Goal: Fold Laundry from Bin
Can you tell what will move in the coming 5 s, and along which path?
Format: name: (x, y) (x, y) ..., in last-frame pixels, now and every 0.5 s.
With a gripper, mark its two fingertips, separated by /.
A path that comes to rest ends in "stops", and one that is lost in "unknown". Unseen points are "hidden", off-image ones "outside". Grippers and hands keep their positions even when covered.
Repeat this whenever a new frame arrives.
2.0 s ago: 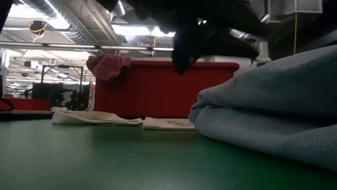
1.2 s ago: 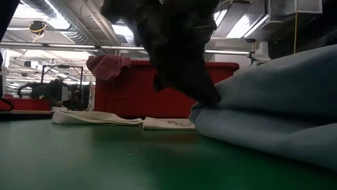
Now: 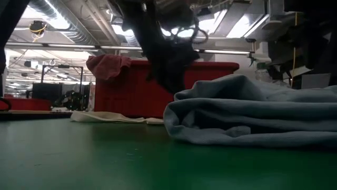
light blue denim garment: (255, 112) (255, 112) (255, 112) (255, 112) (255, 112) (255, 112) (255, 113) (253, 113) (249, 116) (245, 118) (242, 122)
robot's left gripper: (183, 100)/(185, 100) (192, 72)/(194, 67) (190, 73)/(196, 67) (196, 94)/(203, 91) (198, 93)/(205, 90) (198, 93)/(205, 90) (198, 93)/(205, 90) (200, 90)/(202, 90) (197, 61)/(197, 60) (169, 73)/(169, 73) (163, 95)/(163, 95)
robot's right gripper: (333, 61)/(312, 66) (330, 56)/(309, 63) outside/(327, 54) outside outside outside outside outside outside outside outside

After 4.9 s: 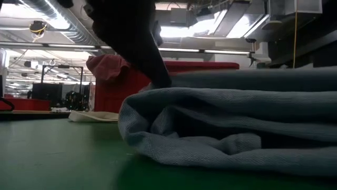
light blue denim garment: (241, 120) (243, 126) (245, 131) (246, 130) (250, 126) (254, 122) stops
robot's left gripper: (163, 87)/(163, 87) (171, 107)/(171, 107) (187, 97)/(185, 92) (209, 66)/(210, 57) (216, 71)/(219, 64) (216, 104)/(221, 103) (215, 92)/(219, 91) (216, 80)/(220, 74) (202, 102)/(209, 101) (196, 120)/(202, 124) (197, 120)/(203, 123)
robot's right gripper: outside outside outside outside outside outside (322, 92)/(308, 90) (314, 54)/(298, 63) (330, 82)/(307, 88) outside/(325, 106) outside/(317, 108)

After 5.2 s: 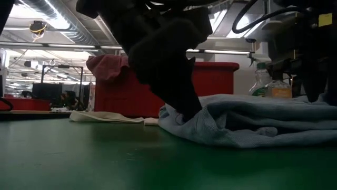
light blue denim garment: (255, 120) (255, 120) (258, 109) (263, 102) (270, 108) (274, 118) (269, 121) (261, 122) stops
robot's left gripper: (197, 120)/(203, 123) (200, 112)/(205, 113) (213, 67)/(213, 67) (243, 22)/(244, 21) (245, 13)/(247, 7) (243, 31)/(249, 14) (231, 75)/(237, 70) (210, 110)/(214, 110) (163, 57)/(165, 56) (128, 56)/(131, 57) (131, 56)/(134, 56)
robot's right gripper: (334, 108)/(316, 108) (324, 106)/(323, 106) (326, 58)/(324, 59) outside outside outside outside outside (312, 90)/(294, 92) (325, 75)/(305, 80) outside

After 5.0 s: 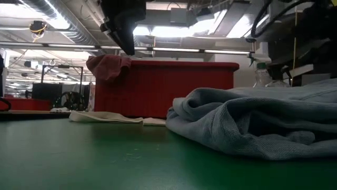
robot's left gripper: (131, 56)/(134, 56) (137, 55)/(140, 53) (181, 81)/(186, 80) (175, 120)/(179, 121) (166, 77)/(169, 77) (119, 48)/(122, 49) (111, 59)/(114, 60) (117, 59)/(122, 60) (117, 66)/(123, 68) (113, 70)/(120, 73) (90, 64)/(96, 68)
robot's right gripper: outside outside/(334, 88) outside outside outside outside outside outside stops

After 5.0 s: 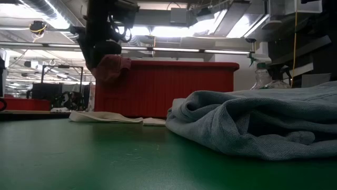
reddish pink garment: (110, 69) (110, 69) (110, 69) (110, 69) (118, 69) (140, 70) (158, 69) (162, 61) (162, 62) (161, 63) (158, 64)
robot's left gripper: (90, 64)/(96, 68) (117, 67)/(124, 68) (121, 65)/(129, 66) (120, 71)/(128, 73) (123, 69)/(126, 70) (142, 57)/(142, 57) outside outside stops
robot's right gripper: outside outside outside outside outside outside (289, 34)/(274, 36) outside (227, 41)/(223, 48) (203, 62)/(201, 69) (185, 29)/(183, 41)

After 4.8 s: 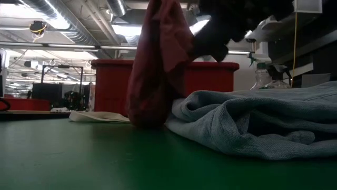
reddish pink garment: (158, 63) (158, 64) (158, 64) (158, 64) (157, 64) (171, 46) (245, 22) (305, 21) (310, 37) (294, 56) (286, 72)
robot's left gripper: outside outside outside outside outside outside outside outside outside outside (210, 40)/(212, 40)
robot's right gripper: (192, 40)/(189, 51) (200, 52)/(199, 63) (210, 81)/(209, 89) (196, 56)/(194, 67) (188, 32)/(186, 45) outside outside outside outside outside (273, 54)/(273, 54)

